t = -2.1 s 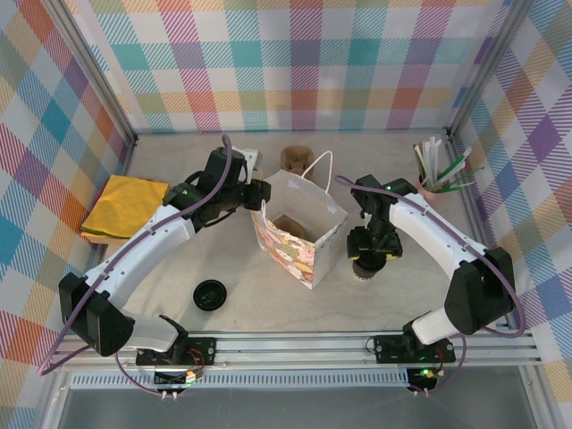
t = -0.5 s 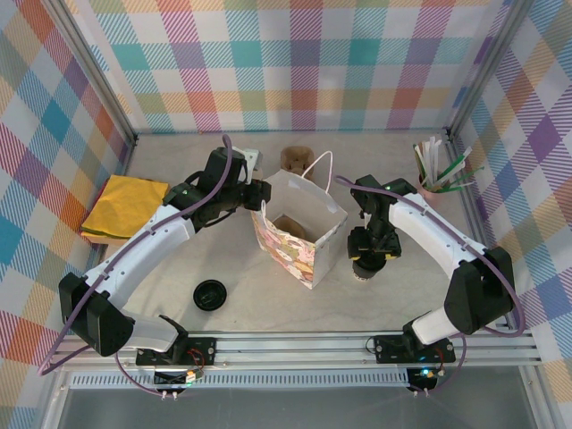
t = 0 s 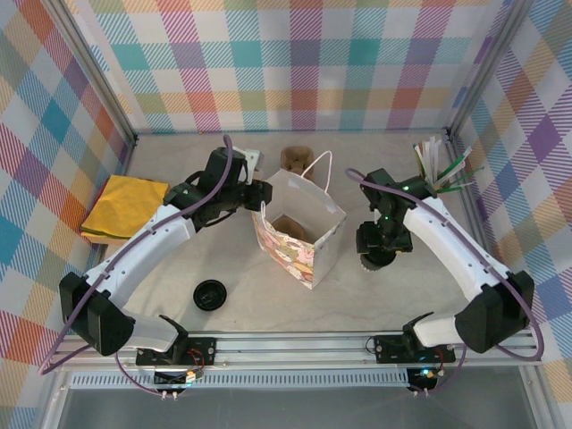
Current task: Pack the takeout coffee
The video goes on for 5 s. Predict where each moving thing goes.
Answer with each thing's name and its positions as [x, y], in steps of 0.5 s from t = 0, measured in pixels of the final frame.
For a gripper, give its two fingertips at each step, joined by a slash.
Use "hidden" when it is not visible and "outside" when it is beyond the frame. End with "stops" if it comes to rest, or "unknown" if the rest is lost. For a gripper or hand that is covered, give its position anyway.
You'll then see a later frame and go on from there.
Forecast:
black lidded coffee cup: [377, 254] [387, 232] [385, 213] [372, 199] [353, 200] [332, 203] [325, 215] [317, 221] [313, 225] [311, 229] [310, 232]
robot's left gripper: [260, 189]/[269, 191] [266, 194]/[275, 195] [273, 192]/[281, 194] [276, 192]/[284, 194] [276, 192]/[285, 194] [276, 192]/[285, 194] [276, 191]/[285, 193] [271, 176]/[285, 179] [259, 176]/[273, 177] [259, 184]/[272, 186] [262, 186]/[274, 187]
robot's right gripper: [367, 250]/[393, 250] [379, 231]/[408, 232] [380, 213]/[409, 214] [370, 199]/[398, 199] [353, 201]/[379, 199] [328, 205]/[353, 201] [314, 218]/[340, 212] [312, 224]/[338, 216] [296, 218]/[321, 210] [293, 223]/[318, 216] [300, 239]/[324, 231]

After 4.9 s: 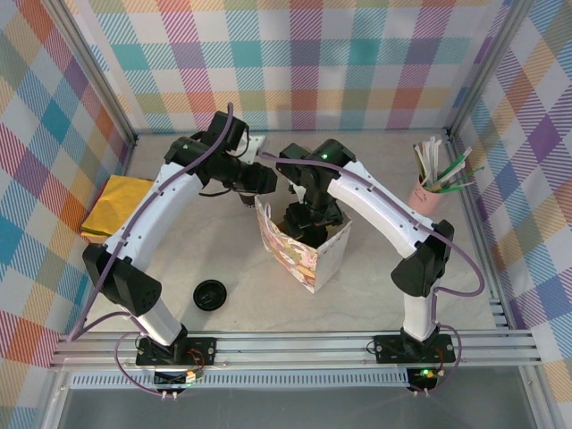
black lidded coffee cup: [310, 231] [312, 234] [314, 236] [314, 237] [315, 240] stops
robot's left gripper: [261, 186]/[274, 187] [265, 191]/[276, 192] [267, 192]/[277, 193] [269, 193]/[278, 195] stops
robot's right gripper: [298, 237]/[323, 229] [303, 242]/[328, 234] [306, 245]/[330, 236] [306, 245]/[330, 237] [310, 251]/[334, 243] [312, 252]/[336, 243] [314, 252]/[338, 243] [315, 252]/[339, 242] [316, 250]/[340, 241] [314, 245]/[337, 236] [313, 245]/[337, 236]

